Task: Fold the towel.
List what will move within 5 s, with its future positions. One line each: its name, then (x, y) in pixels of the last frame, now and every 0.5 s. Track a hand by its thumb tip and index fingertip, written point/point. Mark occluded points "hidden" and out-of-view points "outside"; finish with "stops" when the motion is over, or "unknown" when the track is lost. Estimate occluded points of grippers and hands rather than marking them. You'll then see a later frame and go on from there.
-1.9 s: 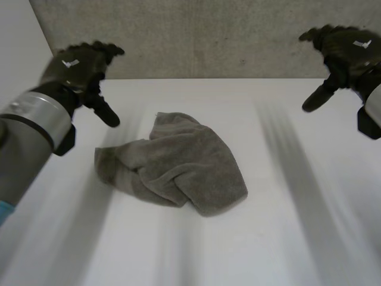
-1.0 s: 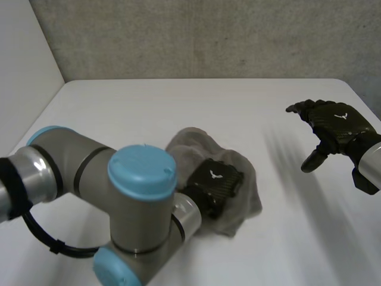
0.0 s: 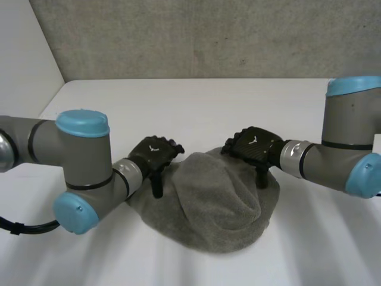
gray towel: (207, 198) (210, 187) (213, 176) (214, 167) (214, 173) (208, 118) (200, 50) (202, 99) (205, 148) (206, 178) (205, 179)
left robot hand: (158, 196)/(183, 151) (142, 180)/(159, 149) (125, 164)/(136, 146) (119, 150)/(126, 140) (119, 138)/(126, 130) (111, 106)/(118, 96) (101, 80)/(110, 65) (109, 113)/(120, 91) (117, 146)/(130, 117) (121, 171)/(137, 137) (120, 187)/(138, 148)
right robot hand: (262, 187)/(222, 152) (278, 169)/(250, 143) (294, 152)/(277, 135) (302, 135)/(293, 122) (303, 138)/(291, 127) (304, 114)/(289, 101) (302, 86)/(287, 66) (298, 113)/(283, 88) (293, 141)/(279, 110) (289, 161)/(274, 129) (287, 169)/(269, 143)

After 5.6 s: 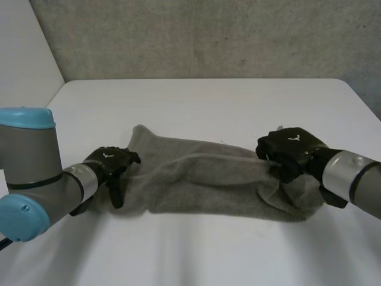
gray towel: (204, 181) (211, 180) (220, 177) (230, 149) (211, 130) (193, 87) (199, 136) (200, 143) (202, 149) (204, 155) (218, 157)
left robot hand: (118, 206)/(139, 161) (116, 205)/(132, 172) (108, 189)/(121, 170) (94, 133)/(105, 119) (103, 85)/(110, 77) (85, 87)/(90, 74) (97, 159)/(104, 146) (95, 170)/(104, 156) (93, 181)/(103, 166) (91, 192)/(102, 176) (92, 177)/(103, 161)
right robot hand: (285, 179)/(264, 161) (309, 177)/(290, 158) (323, 168)/(304, 147) (327, 120)/(311, 103) (300, 95)/(290, 82) (295, 111)/(281, 95) (284, 185)/(271, 170) (305, 183)/(291, 168) (326, 182)/(310, 167) (347, 181)/(329, 165) (353, 163)/(336, 149)

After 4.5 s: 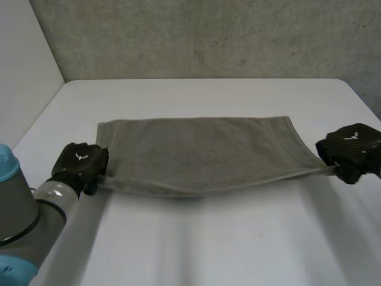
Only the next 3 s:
gray towel: (204, 155) (218, 157) (221, 148) (215, 151) (209, 151) stops
left robot hand: (91, 192)/(102, 176) (92, 177)/(103, 161) (120, 139)/(126, 120) (120, 142)/(129, 97) (111, 152)/(117, 102) (106, 158)/(110, 105) (107, 158)/(110, 105)
right robot hand: (347, 181)/(329, 165) (353, 163)/(336, 149) (317, 125)/(308, 107) (311, 141)/(300, 101) (314, 163)/(304, 134) (319, 174)/(310, 154) (327, 169)/(317, 153)

